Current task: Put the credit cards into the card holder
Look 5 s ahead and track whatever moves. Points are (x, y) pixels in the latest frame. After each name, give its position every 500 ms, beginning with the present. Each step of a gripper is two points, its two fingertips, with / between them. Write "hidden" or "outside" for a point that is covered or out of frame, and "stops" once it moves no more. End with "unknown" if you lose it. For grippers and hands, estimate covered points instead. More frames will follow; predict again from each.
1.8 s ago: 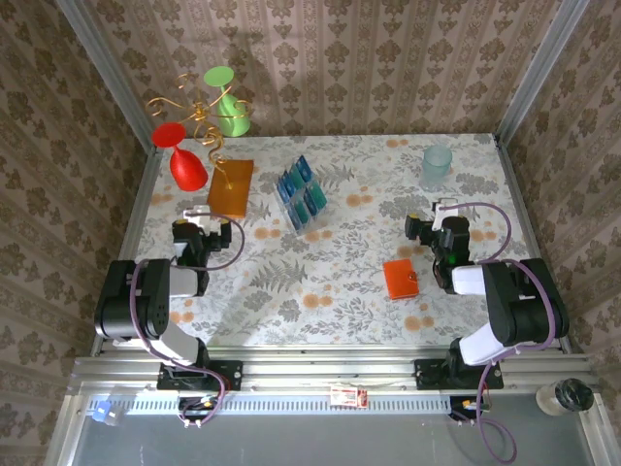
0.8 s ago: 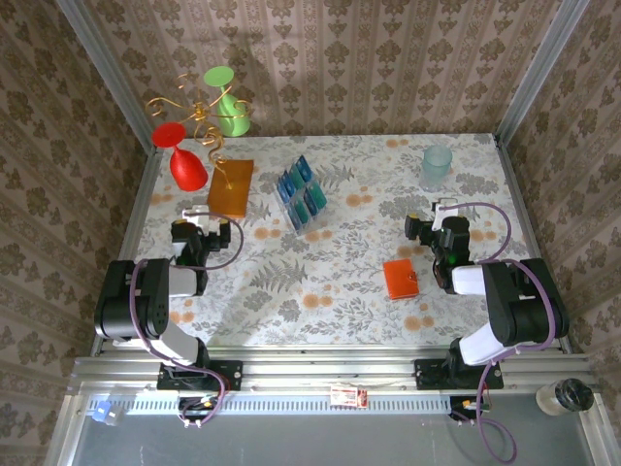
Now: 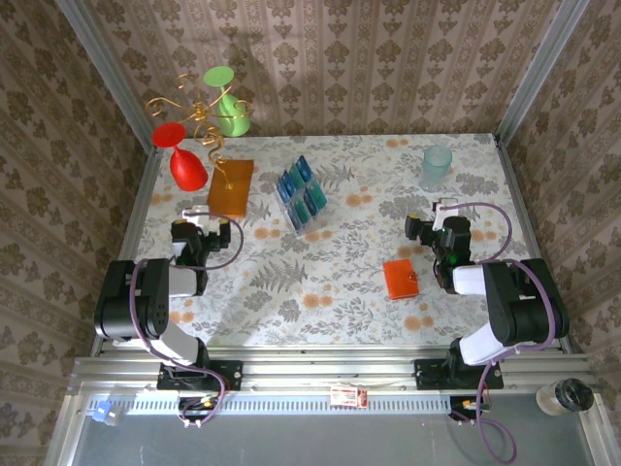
orange card holder: (401, 279) (401, 279) (401, 279) (401, 279) (401, 279) (401, 279) (400, 278) (398, 275) (378, 265) (343, 250) (318, 236)
robot's left gripper: (188, 220)/(221, 221) (178, 206)/(213, 205) (207, 212)/(242, 209) (236, 239)/(270, 238) (256, 239)/(289, 237) (264, 241)/(297, 239) (265, 243)/(298, 241) (268, 244)/(301, 243) (268, 243)/(301, 241) (276, 235)/(302, 228) (284, 234)/(303, 222)
robot's right gripper: (414, 214)/(448, 215) (423, 191)/(459, 195) (423, 179)/(452, 192) (383, 236)/(409, 243) (409, 271)/(432, 283) (412, 281)/(423, 288) (410, 281)/(420, 288) (413, 286)/(415, 288) (405, 279)/(405, 279) (357, 247)/(357, 247) (322, 234)/(322, 234)

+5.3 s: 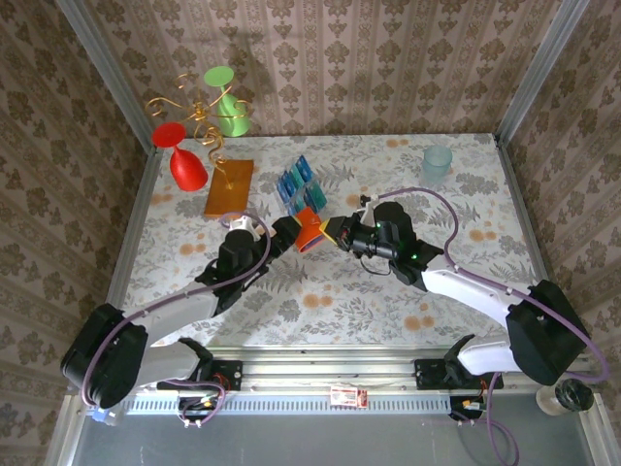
orange card holder: (308, 229) (307, 229) (305, 235) (303, 243) (305, 248) (305, 249) (305, 248) (307, 238) (311, 222) (313, 215) (315, 212)
robot's left gripper: (282, 235)/(298, 221) (292, 224)/(299, 212) (293, 218)/(295, 212) (293, 219)/(294, 218) (302, 230)/(303, 229) (301, 231)/(303, 229) (301, 231)/(302, 230) (301, 219)/(302, 218) (304, 201)/(304, 199) (304, 198)/(304, 197) (306, 190)/(306, 188)
robot's right gripper: (321, 227)/(321, 227) (319, 226)/(319, 226) (321, 230)/(321, 230) (332, 242)/(342, 250) (315, 239)/(334, 240) (312, 246)/(319, 245) (331, 253)/(331, 253) (340, 248)/(356, 252) (320, 218)/(337, 223) (335, 222)/(341, 225) (334, 216)/(338, 220)

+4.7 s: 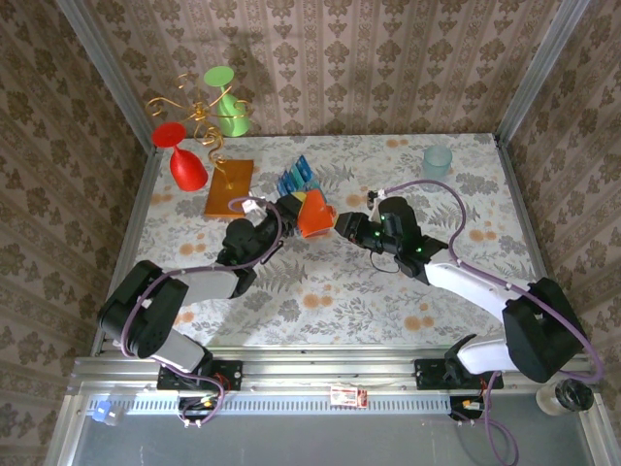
orange card holder: (314, 214) (315, 211) (317, 209) (318, 208) (319, 208) (320, 207) (320, 205) (317, 207) (318, 243) (319, 266) (322, 271)
robot's left gripper: (304, 196)/(304, 194) (306, 188)/(306, 186) (307, 188)/(306, 187) (308, 190)/(308, 188) (309, 190)/(309, 189) (310, 189)/(310, 188) (311, 187)/(310, 185) (312, 189)/(311, 185) (310, 225)/(311, 217) (310, 250)/(315, 242) (304, 250)/(318, 244)
robot's right gripper: (335, 221)/(341, 225) (333, 212)/(337, 216) (336, 206)/(347, 216) (331, 205)/(340, 213) (337, 205)/(342, 210) (333, 204)/(337, 209) (330, 199)/(331, 203) (331, 203)/(331, 204) (333, 232)/(333, 232) (339, 268)/(339, 268) (342, 269)/(342, 269)

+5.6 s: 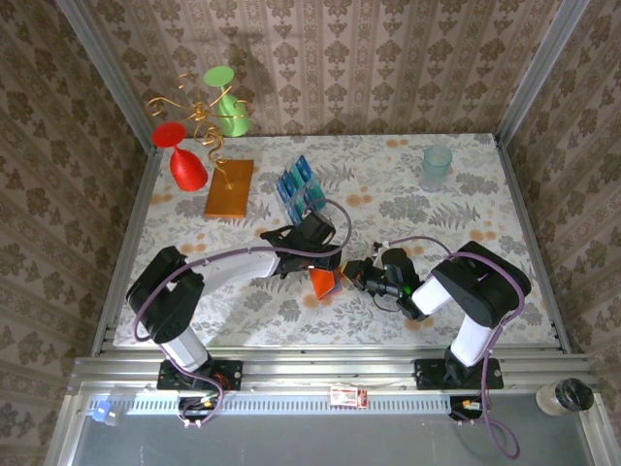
robot's left gripper: (310, 250)/(333, 255) (306, 255)/(328, 261) (295, 257)/(317, 263) (282, 270)/(303, 276) (279, 270)/(298, 277) (278, 267)/(298, 274) (279, 267)/(298, 274) (275, 271)/(295, 277) (276, 272)/(295, 278) (274, 270)/(295, 277) (258, 252)/(292, 255)
robot's right gripper: (341, 268)/(341, 269) (342, 269)/(342, 269) (347, 271)/(348, 271) (353, 269)/(353, 269) (348, 263)/(353, 269) (357, 254)/(359, 256) (330, 264)/(331, 265) (333, 270)/(333, 270) (323, 266)/(323, 266) (314, 273)/(314, 273) (314, 273)/(314, 273)

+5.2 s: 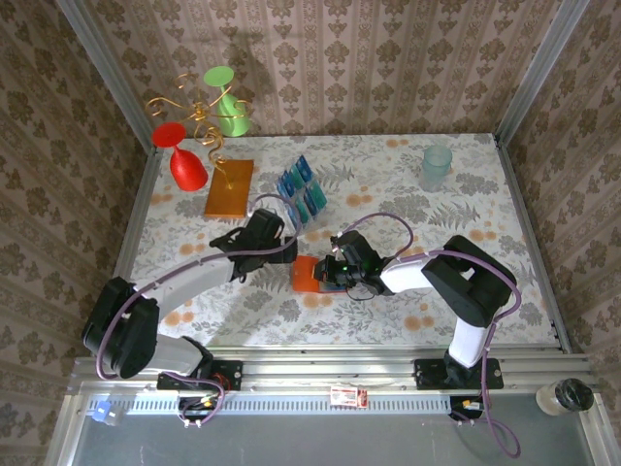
clear stand with blue and teal cards: (301, 195) (301, 195) (301, 195) (306, 194) (315, 193) (323, 192) (329, 191) (336, 190) stops
dark credit card: (282, 191) (282, 191) (282, 191) (287, 190) (296, 189) (301, 191) (302, 198) (303, 205) (309, 233) (328, 265) (324, 273)
robot's left gripper: (254, 245)/(288, 245) (259, 220)/(280, 216) (271, 212)/(272, 212) (271, 210)/(272, 210) (279, 203)/(280, 202) (301, 201)/(302, 201) (308, 196)/(309, 196) (305, 193)/(309, 192) (314, 215)/(320, 213) (332, 253)/(337, 252) (317, 266)/(327, 266)
robot's right gripper: (314, 273)/(314, 273) (314, 273)/(314, 273) (314, 274)/(314, 274) (314, 274)/(314, 274) (314, 274)/(314, 274) (314, 274)/(314, 274) (314, 274)/(314, 274) (313, 268)/(313, 268) (329, 258)/(329, 258) (337, 263)/(337, 263) (339, 267)/(339, 267)

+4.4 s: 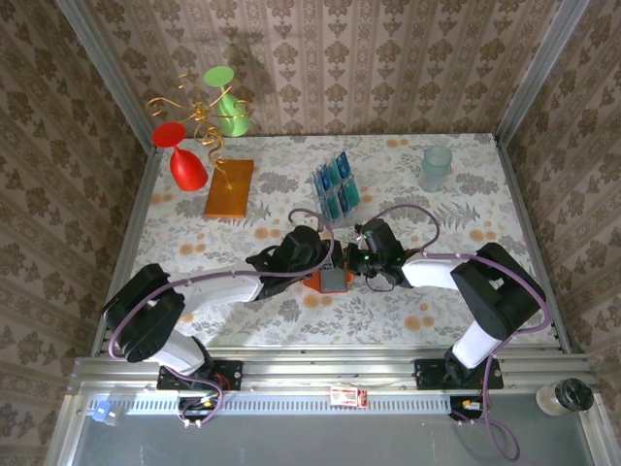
orange card holder: (323, 274) (322, 274) (321, 274) (320, 274) (320, 274) (319, 273) (319, 273) (319, 273) (319, 273) (311, 273) (305, 272)
dark credit card: (329, 263) (323, 273) (328, 274) (326, 274) (324, 276) (322, 276) (319, 278) (319, 278) (319, 278) (314, 279) (288, 278)
robot's left gripper: (334, 246)/(339, 245) (321, 263)/(327, 263) (312, 270)/(330, 272) (310, 270)/(329, 273) (308, 270)/(329, 274) (307, 271)/(322, 274) (308, 272)/(317, 273) (308, 272)/(317, 273) (308, 272)/(317, 273) (289, 268)/(321, 272) (260, 262)/(293, 263)
robot's right gripper: (336, 261)/(336, 261) (339, 267)/(339, 267) (339, 265)/(339, 265) (338, 265)/(338, 265) (335, 264)/(335, 264) (331, 264)/(331, 264) (324, 260)/(334, 263) (328, 262)/(335, 264) (321, 261)/(327, 263) (310, 260)/(320, 263) (294, 256)/(306, 259)

